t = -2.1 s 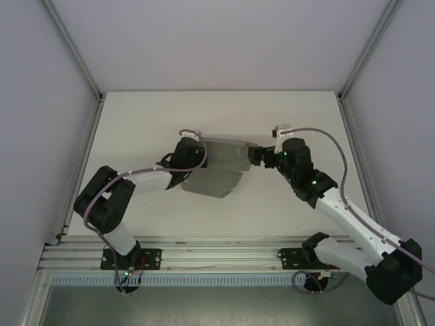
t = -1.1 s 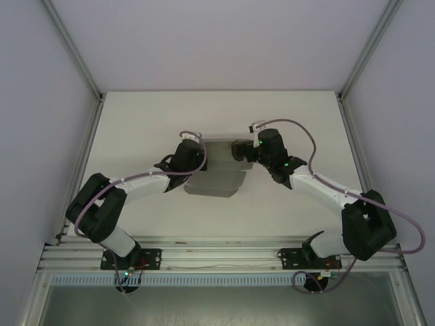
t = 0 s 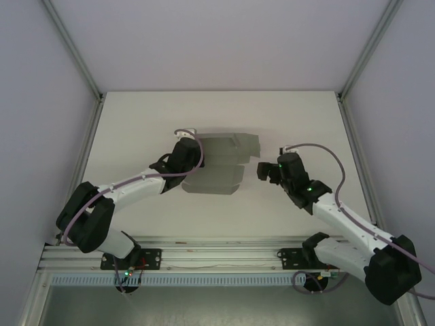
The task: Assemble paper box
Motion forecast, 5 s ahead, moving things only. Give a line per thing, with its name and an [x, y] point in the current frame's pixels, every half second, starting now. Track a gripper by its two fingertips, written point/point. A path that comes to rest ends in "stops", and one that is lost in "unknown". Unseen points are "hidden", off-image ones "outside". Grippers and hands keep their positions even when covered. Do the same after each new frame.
grey paper box: [217, 161] [218, 162] [219, 164] [218, 166] [216, 168] [215, 169] [215, 170] [217, 168] [222, 161] [225, 156] [228, 157]
robot's left gripper: [200, 147]/[200, 147] [201, 148]/[201, 148] [204, 150]/[205, 150] [204, 151]/[205, 151] [202, 153]/[203, 153] [201, 154]/[202, 154] [204, 155]/[204, 155] [202, 155]/[203, 155] [202, 154]/[202, 154] [207, 151]/[208, 151] [209, 152]/[209, 152]
robot's right gripper: [258, 167]/[282, 162] [247, 163]/[269, 159] [233, 159]/[254, 151] [236, 157]/[259, 149] [258, 155]/[282, 147] [250, 158]/[259, 150] [243, 163]/[246, 157] [230, 159]/[235, 154] [232, 148]/[232, 148] [240, 143]/[240, 143] [240, 144]/[244, 143]

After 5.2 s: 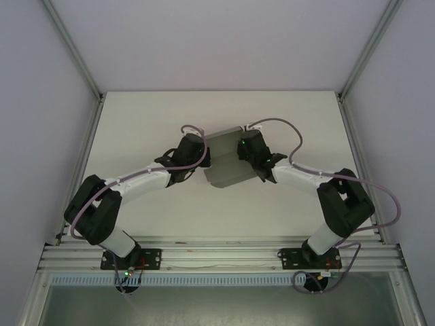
grey paper box: [229, 158] [229, 159] [229, 155] [230, 161] [222, 168] [220, 173] [221, 177] [222, 180] stops
robot's left gripper: [209, 151]/[209, 151] [208, 150]/[209, 150] [211, 147]/[211, 147] [211, 149]/[211, 149] [216, 136]/[217, 136] [226, 159]/[226, 160] [225, 169]/[225, 169] [226, 162]/[226, 170] [228, 146]/[231, 169] [209, 106]/[230, 122] [157, 151]/[180, 148]
robot's right gripper: [238, 142]/[244, 140] [238, 143]/[242, 142] [243, 138]/[244, 138] [238, 144]/[248, 141] [241, 137]/[265, 130] [266, 157]/[291, 157] [282, 161]/[309, 165] [283, 165]/[309, 168] [282, 166]/[308, 169] [272, 169]/[297, 164] [238, 176]/[247, 157]

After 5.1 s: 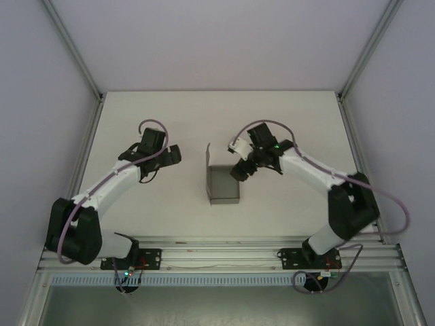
grey paper box: [222, 181] [216, 173] [219, 160] [225, 156] [227, 156] [228, 156] [228, 156] [230, 153] [233, 149] stops
robot's left gripper: [154, 156]/[177, 152] [145, 164]/[169, 158] [143, 163]/[167, 157] [150, 161]/[173, 156] [173, 146]/[194, 152] [199, 132]/[212, 144] [210, 138]/[213, 142] [214, 140]/[214, 140] [217, 135]/[217, 136] stops
robot's right gripper: [231, 172]/[237, 155] [218, 169]/[220, 162] [227, 163]/[230, 161] [237, 174]/[242, 173] [235, 161]/[255, 154] [237, 144]/[252, 129] [245, 146]/[249, 140] [247, 144]/[248, 143] [245, 136]/[246, 136] stops

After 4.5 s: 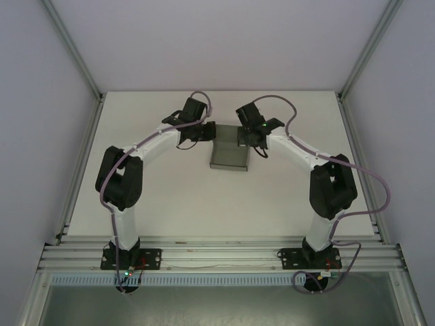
grey paper box: [230, 147] [230, 148] [230, 148] [230, 151] [228, 160] [227, 163] [225, 166] [226, 167] [229, 166] stops
robot's left gripper: [217, 132]/[217, 132] [218, 135]/[218, 135] [218, 137]/[218, 137] [218, 145]/[220, 145] [208, 148]/[228, 149] [188, 128]/[209, 124] [203, 157]/[218, 152] [209, 160]/[219, 157] [211, 161]/[218, 159] [215, 160]/[219, 159] [213, 160]/[215, 159]
robot's right gripper: [242, 136]/[242, 136] [243, 138]/[243, 138] [242, 138]/[242, 138] [243, 148]/[243, 148] [243, 154]/[243, 154] [239, 157]/[240, 156] [235, 161]/[237, 161] [237, 169]/[242, 167] [243, 180]/[258, 176] [244, 176]/[267, 173] [241, 164]/[261, 165]

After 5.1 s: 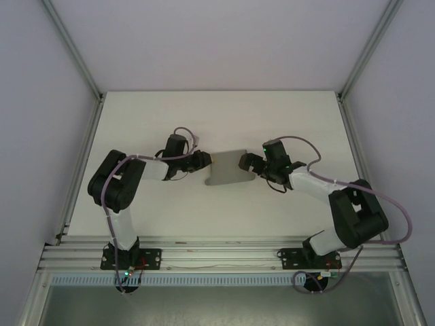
grey paper box: [230, 168] [228, 170] [228, 167] [228, 164] [232, 164] [234, 165] [235, 165] [236, 165] [230, 173] [231, 180] [231, 182]
robot's left gripper: [212, 161]/[214, 160] [212, 161]/[214, 160] [211, 160]/[214, 159] [208, 139]/[223, 150] [213, 151]/[226, 174] [217, 156]/[225, 181] [221, 160]/[226, 174] [223, 163]/[225, 174] [219, 171]/[221, 181] [219, 179]/[220, 188] [220, 180]/[221, 190]
robot's right gripper: [238, 164]/[257, 166] [235, 157]/[245, 162] [234, 155]/[239, 158] [237, 152]/[242, 156] [243, 150]/[246, 157] [243, 153]/[247, 161] [245, 153]/[248, 162] [244, 152]/[249, 165] [273, 138]/[289, 151] [274, 139]/[296, 136] [249, 171]/[257, 159]

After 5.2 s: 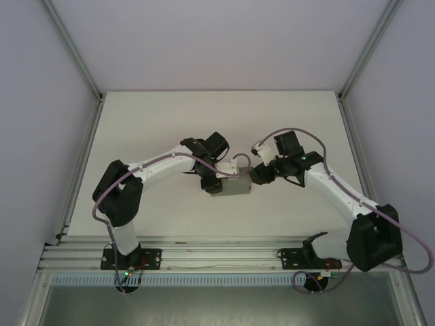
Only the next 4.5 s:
grey paper box: [230, 182] [231, 181] [233, 177] [232, 175] [230, 173] [229, 171] stops
robot's left gripper: [220, 180]/[221, 190] [221, 180]/[221, 189] [222, 175]/[224, 184] [221, 173]/[223, 182] [221, 170]/[223, 180] [221, 157]/[229, 178] [196, 150]/[209, 163] [204, 161]/[209, 167] [208, 164]/[209, 165] [208, 166]/[209, 166]
robot's right gripper: [247, 174]/[252, 167] [248, 168]/[249, 168] [248, 165]/[248, 165] [247, 163]/[247, 163] [246, 161]/[246, 161] [243, 161]/[244, 161] [243, 162]/[243, 162] stops

